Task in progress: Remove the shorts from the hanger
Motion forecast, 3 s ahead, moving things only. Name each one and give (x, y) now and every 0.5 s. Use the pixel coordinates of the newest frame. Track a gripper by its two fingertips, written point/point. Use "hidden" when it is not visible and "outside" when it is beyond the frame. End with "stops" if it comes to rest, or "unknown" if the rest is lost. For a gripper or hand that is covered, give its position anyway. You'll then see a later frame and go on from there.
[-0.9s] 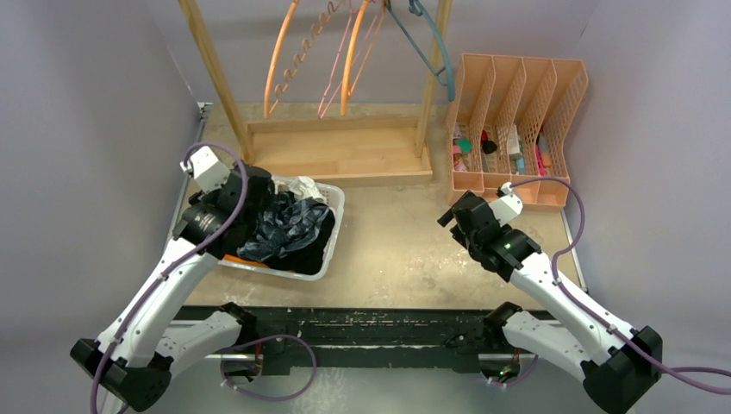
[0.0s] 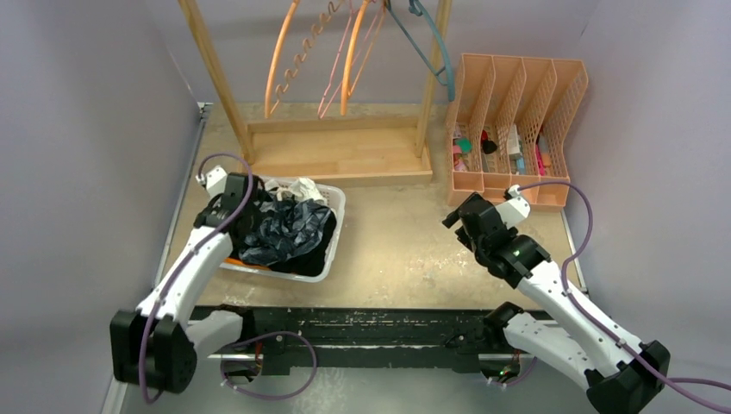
robot's left gripper: (250, 219)/(252, 218) (254, 232)/(258, 228) (233, 222)/(250, 206) (263, 229)/(276, 217) (255, 230)/(270, 215) (178, 204)/(202, 178) (154, 190)/(185, 164)
robot's right gripper: (451, 215)/(475, 236) (444, 216)/(470, 236) (437, 202)/(464, 218) (439, 200)/(465, 212) (436, 199)/(464, 211) (465, 144)/(502, 153) (514, 112)/(555, 124)

